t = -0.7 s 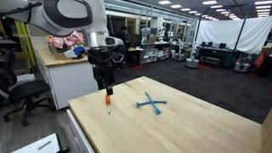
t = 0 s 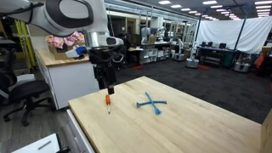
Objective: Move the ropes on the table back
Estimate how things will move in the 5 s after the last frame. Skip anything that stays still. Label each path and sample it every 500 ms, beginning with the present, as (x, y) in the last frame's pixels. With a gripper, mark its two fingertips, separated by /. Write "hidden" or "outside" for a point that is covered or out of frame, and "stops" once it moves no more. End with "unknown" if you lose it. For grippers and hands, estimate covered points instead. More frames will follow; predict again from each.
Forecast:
gripper: (112, 93)/(103, 89) (129, 89)/(118, 86) (139, 90)/(127, 86) (144, 88)/(133, 85) (146, 91)/(134, 88) (151, 96)/(140, 92) (154, 99)/(143, 95) (156, 102)/(146, 98) (156, 104)/(147, 100) (155, 105)/(151, 103) (153, 104)/(151, 103)

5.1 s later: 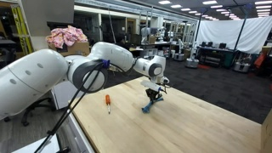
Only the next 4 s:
blue rope: (152, 103) (153, 102) (153, 110) (154, 120) (149, 131) (139, 138) (136, 141) stops
blue rope: (152, 103) (153, 102) (153, 109) (155, 120) (151, 131) (143, 138) (140, 141) stops
gripper: (152, 104)/(151, 103) (153, 102)/(152, 102) (153, 110)/(152, 109) (156, 120)/(155, 119) (150, 132)/(149, 131) (140, 141)/(140, 138) (135, 144)/(137, 136) (136, 139)/(138, 124) (139, 130)/(139, 117)

